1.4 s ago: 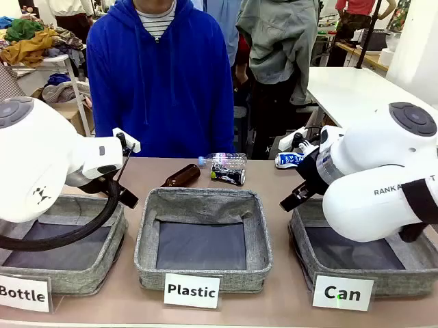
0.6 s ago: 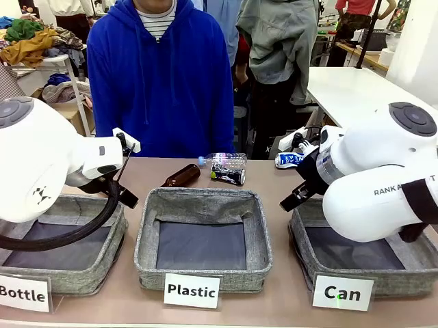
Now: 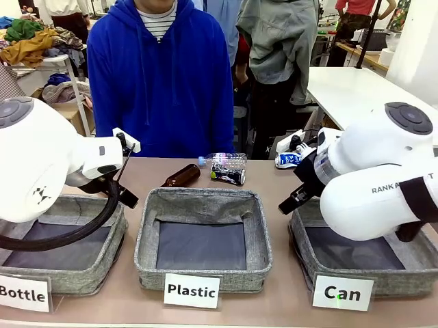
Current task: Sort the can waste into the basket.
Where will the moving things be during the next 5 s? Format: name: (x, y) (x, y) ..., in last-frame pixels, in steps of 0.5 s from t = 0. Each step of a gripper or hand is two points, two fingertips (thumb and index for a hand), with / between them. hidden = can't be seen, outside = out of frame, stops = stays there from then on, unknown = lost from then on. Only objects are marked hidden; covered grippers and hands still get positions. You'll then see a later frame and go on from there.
large clear plastic bottle: hidden hidden hidden (327, 174) (327, 174) (326, 174) (313, 172) (262, 171) (216, 216) (201, 248) (206, 255)
hand on the right: outside outside outside (227, 126)/(230, 134) (286, 143)/(303, 149) (300, 171)/(333, 183) (291, 166)/(312, 179) (237, 160)/(245, 171) (189, 204)/(187, 221) (180, 208)/(176, 224) (187, 149)/(195, 155)
robot's left gripper: (139, 208)/(116, 192) (130, 138)/(110, 130) outside/(10, 156) outside outside stops
robot's right gripper: (304, 193)/(281, 210) (301, 149)/(283, 147) (433, 125)/outside outside outside (421, 159)/(411, 136) (360, 156)/(341, 146) outside outside (359, 153)/(341, 143) (310, 160)/(290, 154)

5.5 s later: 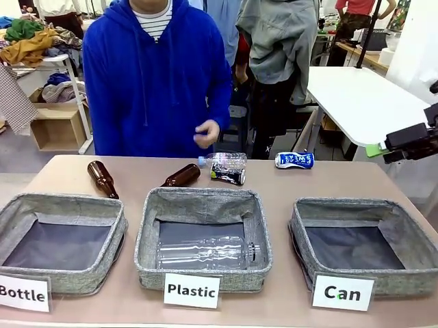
small plastic bottle with blue cap: (224, 161) (224, 161) (224, 161) (224, 161) (224, 161) (224, 161) (224, 159) (224, 141) (209, 157) (197, 211) (203, 229)
hand on the right: (196, 130)/(194, 138) outside outside outside (207, 154)/(216, 156) (205, 150)/(221, 153) (218, 155)/(224, 165) (222, 139)/(224, 148) (206, 156)/(207, 166) (174, 200)/(198, 225) (181, 159)/(201, 177)
robot's right gripper: (382, 160)/(366, 152) (338, 155)/(319, 158) (262, 157)/(248, 178) (252, 156)/(240, 178) (257, 150)/(246, 172) (252, 138)/(248, 157) (325, 119)/(310, 137) (374, 150)/(352, 151) (357, 158)/(338, 160) (296, 137)/(281, 151) (356, 147)/(340, 159)

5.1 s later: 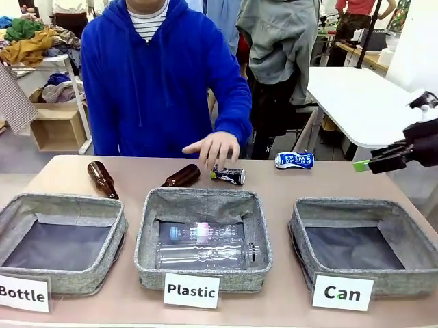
brown glass bottle: (102, 179) (102, 179) (102, 179) (102, 179) (102, 179) (102, 179) (102, 179) (104, 178) (95, 175) (73, 173) (51, 228)
hand on the left: outside outside outside outside outside (135, 137)/(136, 143) (125, 165)/(102, 178) (115, 181)/(98, 188) (106, 176)/(90, 185) (83, 166)/(67, 182) (60, 220)/(42, 240)
hand on the right: (183, 151)/(202, 167) (191, 126)/(192, 131) (209, 158)/(215, 163) outside outside outside outside outside outside outside outside
robot's right gripper: (366, 154)/(350, 165) (362, 159)/(346, 169) (287, 146)/(273, 165) (262, 117)/(253, 139) (239, 124)/(231, 145) (238, 129)/(231, 149) (243, 126)/(235, 146) (240, 141)/(234, 159) (236, 152)/(231, 169) (234, 161)/(229, 176) (230, 174)/(229, 175)

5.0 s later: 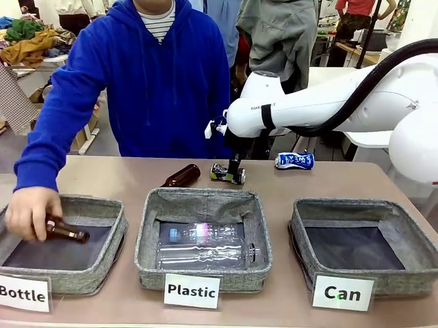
brown glass bottle: (51, 228) (42, 253) (37, 264) (46, 254) (53, 242) (55, 239) stops
brown glass bottle: (179, 178) (179, 178) (179, 178) (179, 178) (179, 178) (179, 178) (179, 178) (179, 178) (179, 178) (179, 178) (168, 173)
black can: (228, 174) (227, 171) (227, 165) (254, 137) (317, 163) (369, 196) (374, 217) (349, 236) (339, 243) stops
hand on the left: (60, 220)/(42, 240) (50, 245)/(34, 264) (49, 248)/(32, 263) (84, 160)/(74, 169) (125, 133)/(125, 144) (123, 153)/(120, 161) outside outside outside (170, 164)/(165, 176) (164, 161)/(163, 173)
robot's left gripper: outside outside outside outside outside outside/(4, 234) outside stops
robot's right gripper: (230, 174)/(229, 175) (229, 177)/(229, 177) (230, 170)/(228, 175) (249, 142)/(248, 148) (309, 161)/(309, 170) (378, 204)/(382, 215) (379, 199)/(383, 215) (353, 168)/(347, 185) (341, 128)/(338, 124) stops

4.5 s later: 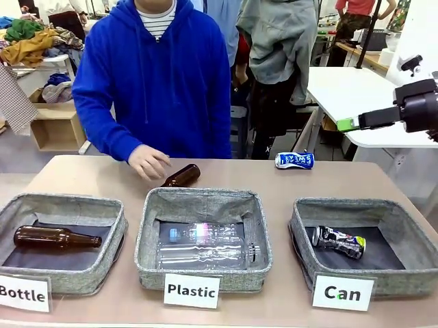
brown glass bottle: (55, 238) (55, 238) (55, 238) (55, 238) (51, 244) (47, 250) (42, 257) (40, 259) stops
brown glass bottle: (179, 178) (168, 173) (157, 168) (146, 163) (110, 187) (74, 210) (57, 226) (54, 231) (55, 231) (57, 228) (59, 224)
hand on the left: (170, 164)/(165, 176) (164, 161)/(163, 173) (158, 159)/(161, 170) (152, 156)/(159, 167) (123, 178)/(121, 195) (95, 201)/(82, 224) (82, 215)/(59, 242) (82, 189)/(64, 207) (94, 152)/(87, 161) outside outside
robot's left gripper: outside outside outside outside outside outside outside outside outside outside outside/(11, 252)
robot's right gripper: (339, 129)/(336, 125) (341, 128)/(338, 125) (342, 126)/(337, 126) (327, 97)/(318, 116) (305, 126)/(304, 145) (295, 151)/(293, 169) (299, 143)/(298, 161) (297, 146)/(296, 164) (293, 159)/(293, 167) (294, 160)/(294, 169) (298, 158)/(299, 164)

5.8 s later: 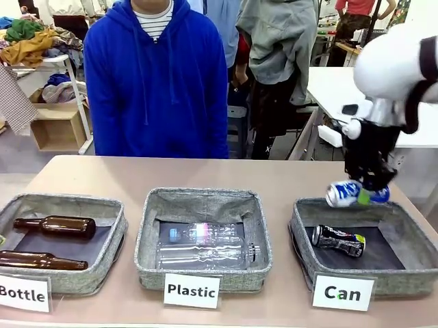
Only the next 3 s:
blue and white can: (358, 193) (364, 227) (364, 255) (367, 264) stops
robot's right gripper: (352, 194)/(360, 201) (354, 213)/(379, 233) (352, 209)/(377, 229) (324, 186)/(338, 205) (284, 156)/(287, 154) (280, 167)/(283, 156) (281, 164)/(283, 153)

